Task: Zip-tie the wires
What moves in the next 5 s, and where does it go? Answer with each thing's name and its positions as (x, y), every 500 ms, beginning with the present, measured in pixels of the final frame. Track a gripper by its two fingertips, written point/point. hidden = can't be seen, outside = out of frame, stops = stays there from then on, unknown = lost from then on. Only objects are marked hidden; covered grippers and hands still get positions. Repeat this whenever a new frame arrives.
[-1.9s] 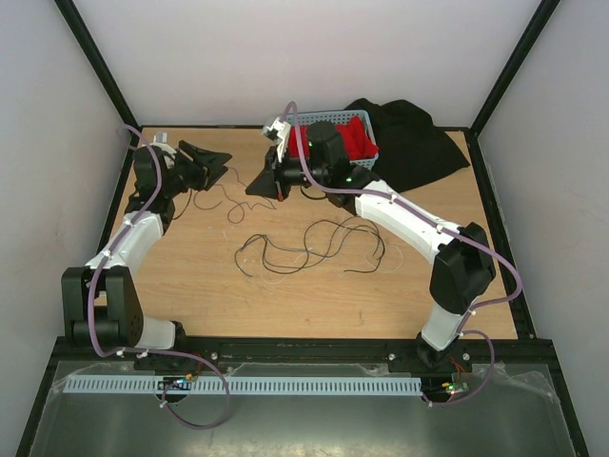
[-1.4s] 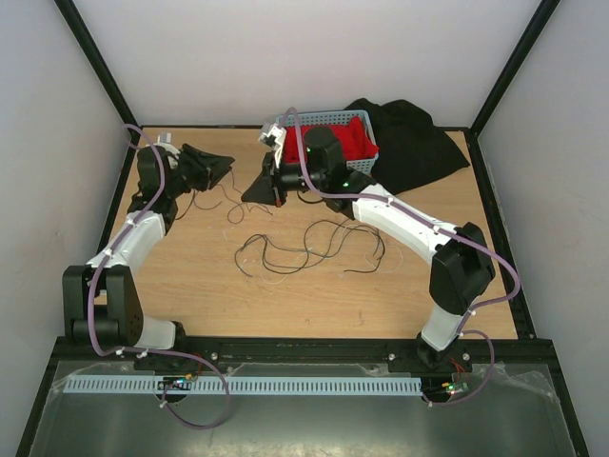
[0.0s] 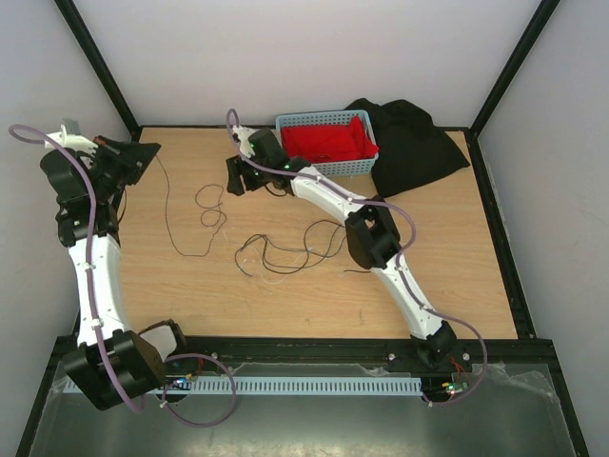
thin dark wire: (198, 215) (198, 216) (197, 217) (196, 213) (209, 190) (255, 176) (320, 204) (350, 235) (354, 242) (354, 245) (353, 248)
robot's left gripper: (156, 145)/(157, 145) (161, 149)/(162, 149) (165, 150)/(166, 149) (166, 149)/(167, 149) (148, 141)/(148, 140) (144, 138)/(144, 138) (194, 162)/(194, 162) (238, 212)/(238, 212) (242, 239)/(242, 239) (242, 244)/(243, 244) (241, 247)/(243, 244)
robot's right gripper: (229, 189)/(245, 182) (223, 204)/(239, 199) (212, 205)/(224, 201) (215, 204)/(215, 204) (227, 155)/(227, 155) (306, 122)/(306, 122) (469, 175)/(469, 175) (491, 200)/(491, 200) (481, 204)/(481, 204) (456, 217)/(466, 220) (443, 196)/(466, 203)

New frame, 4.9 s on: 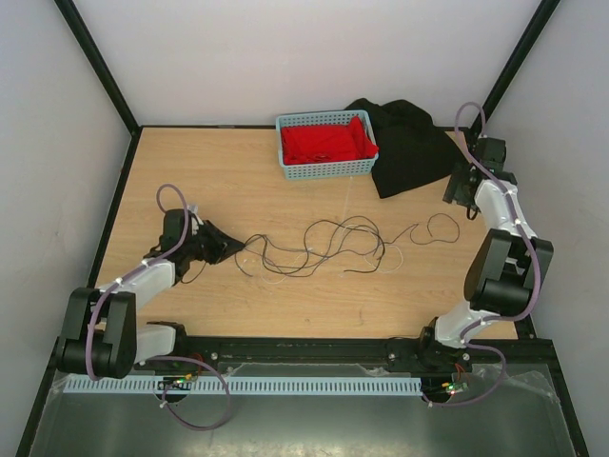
white zip tie: (346, 203) (346, 203) (346, 203) (346, 203) (345, 206) (338, 221) (334, 223) (333, 222) (331, 223) (330, 222) (320, 218)
robot's left gripper: (242, 247)/(243, 245) (233, 247)/(240, 238) (207, 238)/(226, 227) (205, 244)/(224, 232) (204, 247)/(223, 234) (204, 248)/(224, 234) (205, 248)/(224, 234) (205, 247)/(225, 234) (205, 247)/(225, 234) (205, 248)/(225, 234) (217, 217)/(234, 207)
robot's right gripper: (451, 201)/(474, 208) (361, 186)/(381, 187) (338, 190)/(355, 190) (343, 191)/(352, 191) (345, 199)/(346, 199) (329, 224)/(332, 223) (327, 194)/(338, 193) (331, 203)/(342, 202) (332, 202)/(341, 201) (337, 201)/(339, 201) (314, 184)/(315, 184)

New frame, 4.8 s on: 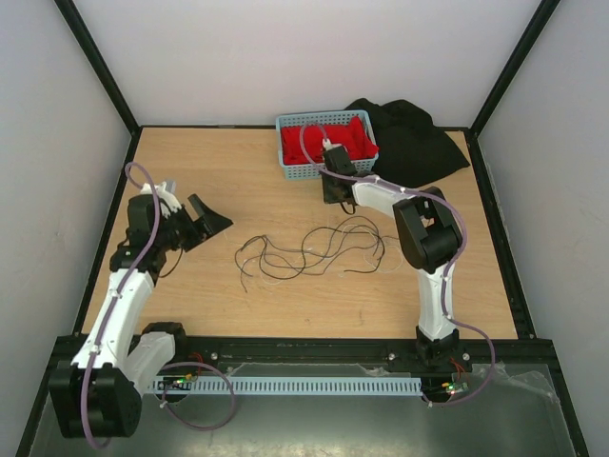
white zip tie: (329, 222) (315, 213) (308, 206) (300, 200) (298, 201) (301, 204) (301, 205) (299, 208) (309, 208) (318, 208) (312, 207)
robot's left gripper: (212, 233)/(230, 221) (225, 205)/(240, 198) (241, 182)/(257, 182) (259, 174)/(265, 176) (291, 176)/(292, 179) (302, 176)/(302, 176) (298, 178)/(298, 178) (295, 178)/(295, 178) (295, 184)/(295, 184) (260, 171)/(270, 174) (256, 166)/(262, 180)
robot's right gripper: (328, 198)/(329, 197) (289, 160)/(289, 160) (277, 122)/(277, 122) (291, 140)/(291, 139) (286, 146)/(286, 146) (287, 148)/(288, 148) (296, 157)/(311, 140) (286, 208)/(300, 189) (292, 202)/(292, 202) (307, 205)/(307, 205) (302, 199)/(302, 199)

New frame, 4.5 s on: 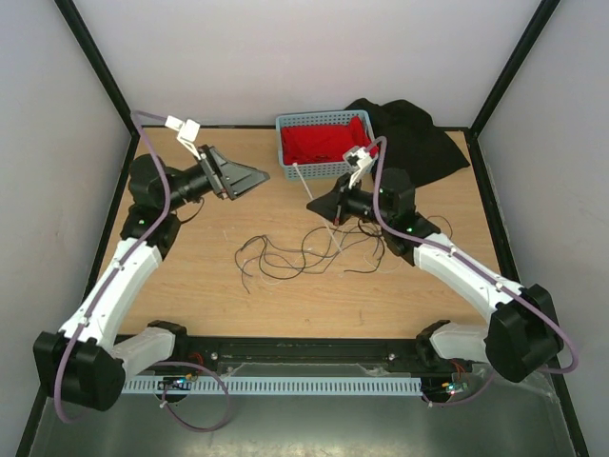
white zip tie: (318, 208) (312, 207) (308, 207) (307, 207) (308, 206) (308, 204) (307, 205) (305, 208) (304, 212) (301, 201) (299, 189)
robot's left gripper: (258, 170)/(268, 174) (257, 167)/(263, 180) (288, 173)/(291, 184) (294, 177)/(295, 181) (295, 172)/(297, 178) (286, 178)/(290, 183) (290, 174)/(293, 180) (297, 175)/(298, 179) (297, 174)/(298, 175) (299, 175)/(299, 176) (298, 165)/(298, 165)
robot's right gripper: (307, 205)/(307, 205) (302, 199)/(302, 199) (296, 204)/(296, 204) (292, 204)/(292, 204) (291, 203)/(291, 203) (297, 197)/(297, 197) (296, 199)/(296, 199) (292, 203)/(292, 203) (293, 206)/(293, 206) (294, 203)/(294, 203) (296, 205)/(301, 199)

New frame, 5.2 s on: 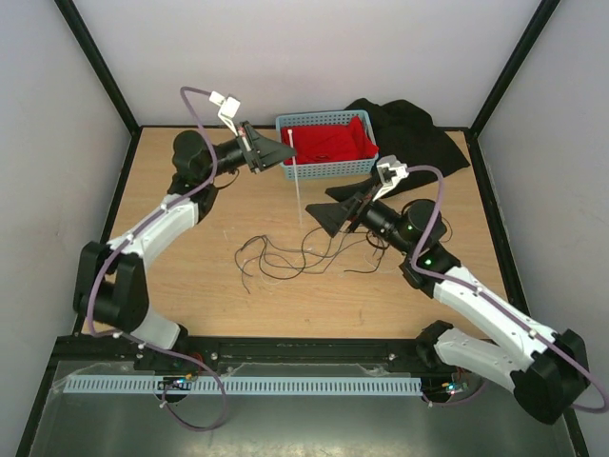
white zip tie: (296, 179) (295, 177) (293, 180) (290, 185) (285, 190) (283, 192) (284, 197) (286, 207) (286, 214) (286, 220) (286, 223)
robot's left gripper: (295, 150)/(295, 150) (295, 148)/(295, 148) (293, 153)/(293, 153) (289, 157)/(289, 157) (284, 164)/(284, 164) (281, 163)/(281, 163) (281, 170)/(281, 170) (287, 189)/(288, 189) (288, 202)/(288, 202) (289, 203)/(289, 203) (293, 207)/(293, 207)
robot's right gripper: (307, 205)/(326, 189) (325, 220)/(350, 203) (290, 288)/(308, 270) (279, 302)/(297, 284) (255, 280)/(272, 260) (263, 286)/(279, 264) (293, 250)/(311, 229) (301, 273)/(317, 253) (293, 294)/(309, 279) (285, 284)/(302, 268) (278, 267)/(296, 250)

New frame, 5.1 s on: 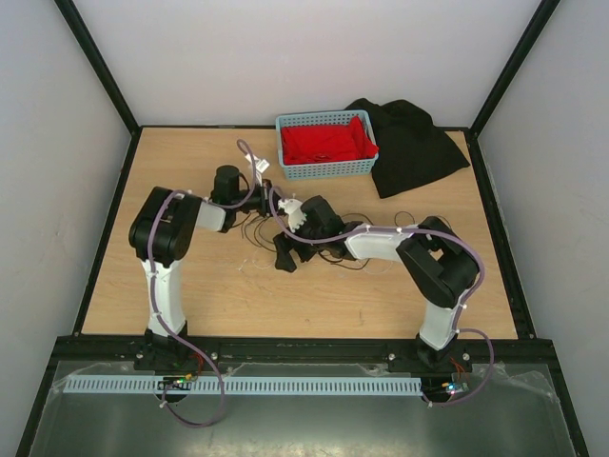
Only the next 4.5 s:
white zip tie: (285, 224) (285, 226) (284, 227) (284, 229) (285, 230) (285, 230) (285, 229) (285, 227) (286, 232) (287, 237)
robot's left gripper: (293, 209)/(294, 209) (291, 216)/(292, 216) (286, 218)/(286, 218) (285, 218)/(285, 218) (285, 219)/(286, 219) (286, 221)/(286, 221) (286, 223)/(286, 223) (285, 227)/(285, 227) stops
robot's right gripper: (277, 265)/(294, 248) (275, 261)/(293, 244) (274, 261)/(290, 244) (288, 265)/(302, 241) (298, 261)/(311, 234) (290, 258)/(303, 231) (287, 243)/(300, 217) (286, 236)/(300, 211) (292, 249)/(305, 223) (297, 268)/(307, 239)

